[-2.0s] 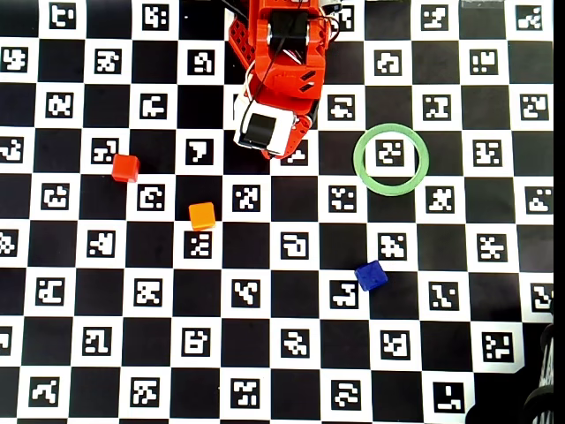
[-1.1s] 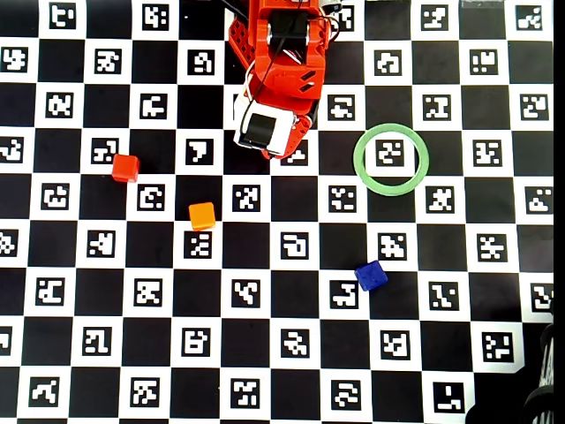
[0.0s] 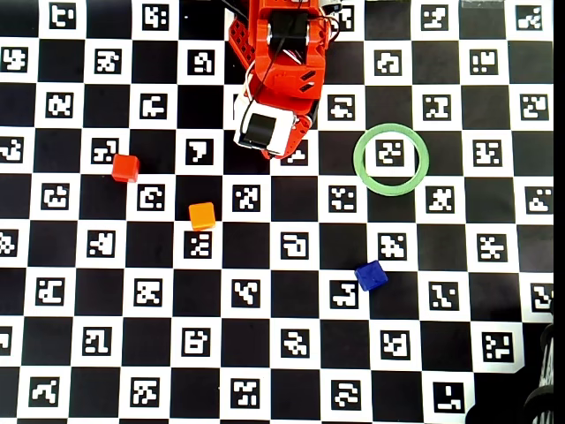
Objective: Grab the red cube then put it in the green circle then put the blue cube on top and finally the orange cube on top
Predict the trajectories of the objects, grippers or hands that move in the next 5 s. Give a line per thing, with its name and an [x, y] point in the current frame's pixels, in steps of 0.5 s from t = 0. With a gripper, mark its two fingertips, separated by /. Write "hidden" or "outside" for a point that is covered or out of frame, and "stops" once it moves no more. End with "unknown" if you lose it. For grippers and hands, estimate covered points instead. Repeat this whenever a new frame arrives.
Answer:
red robot gripper: [275, 154]/[281, 157] [275, 154]/[281, 157] [275, 154]/[281, 157] [275, 154]/[281, 157] [275, 154]/[281, 157] [275, 155]/[281, 158] [274, 154]/[280, 157] [262, 149]/[267, 154] [221, 141]/[224, 148] [166, 137]/[167, 147] [125, 141]/[124, 156]

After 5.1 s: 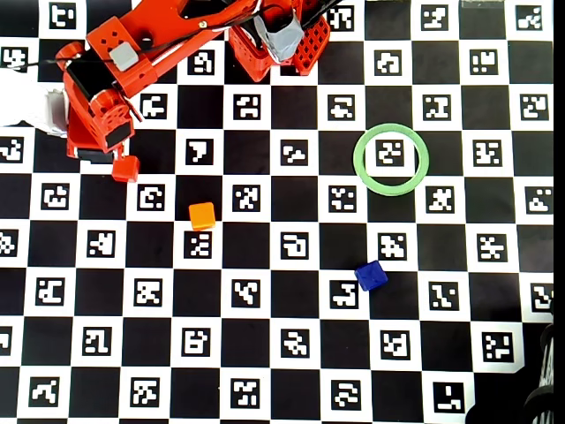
red cube: [125, 168] [125, 168] [125, 168] [125, 168] [125, 168] [125, 168] [125, 168] [125, 168] [127, 166] [121, 163] [136, 160]
red robot gripper: [115, 142]/[113, 158] [120, 147]/[111, 198] [127, 148]/[118, 206] [128, 149]/[117, 207] [129, 151]/[118, 208] [130, 153]/[118, 209] [132, 153]/[114, 206] [132, 153]/[114, 196] [132, 154]/[119, 184] [127, 151]/[114, 178] [178, 157]/[168, 185]

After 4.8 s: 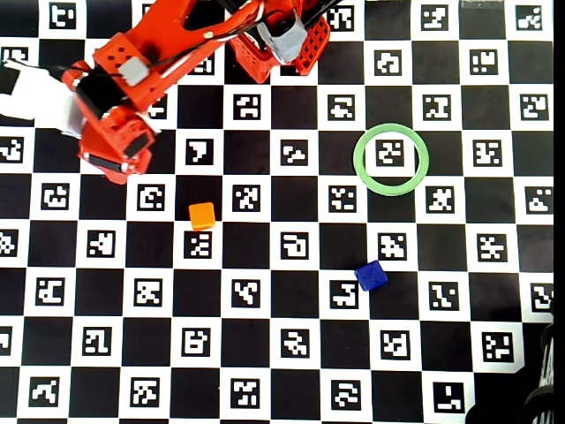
red cube: [136, 160] hidden hidden hidden [411, 144] [402, 149] [395, 152] stops
red robot gripper: [141, 148]/[129, 175] [232, 171]/[227, 200] [356, 139]/[355, 168] [384, 135]/[383, 164] [411, 132]/[411, 160] [402, 136]/[401, 164] [397, 139]/[396, 168] stops

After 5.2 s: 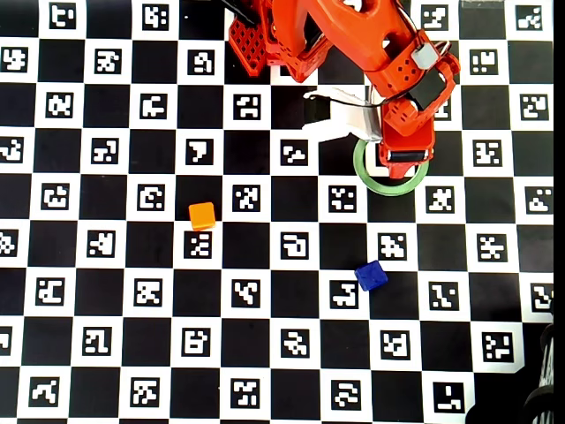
red robot gripper: [394, 141]/[395, 170] [392, 141]/[392, 170] [390, 141]/[389, 171] [389, 142]/[388, 172] [389, 142]/[387, 176] [389, 140]/[387, 185] [390, 139]/[386, 185] [396, 137]/[389, 182] [404, 139]/[401, 189] [413, 153]/[412, 208] [410, 183]/[412, 240]

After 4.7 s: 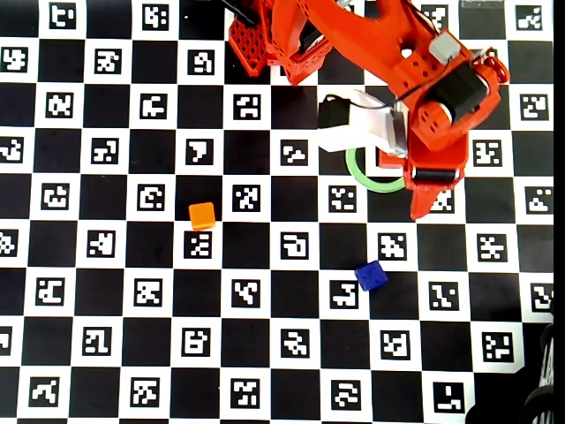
red robot gripper: [416, 162]/[416, 218] [407, 197]/[410, 255] [397, 233]/[403, 292] [387, 251]/[393, 312] [376, 258]/[379, 321] [371, 262]/[373, 326] [368, 264]/[373, 330] [366, 264]/[382, 328] [365, 263]/[395, 326] [365, 263]/[401, 322] [366, 255]/[392, 300]

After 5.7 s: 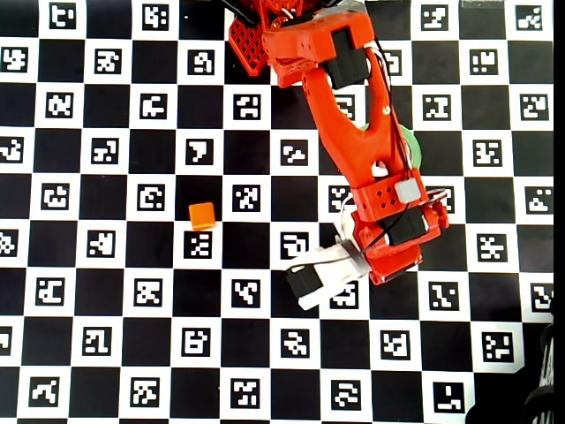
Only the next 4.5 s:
blue cube: hidden hidden [366, 187] [379, 168] [392, 148] [389, 144] [384, 150] [388, 152] [393, 151] [399, 151]
red robot gripper: [368, 244]/[380, 269] [362, 206]/[371, 233] [364, 175]/[370, 203] [379, 155]/[380, 184] [394, 135]/[391, 164] [392, 131]/[388, 160] [387, 137]/[385, 167] [390, 138]/[389, 168] [395, 138]/[395, 168] [400, 138]/[401, 168]

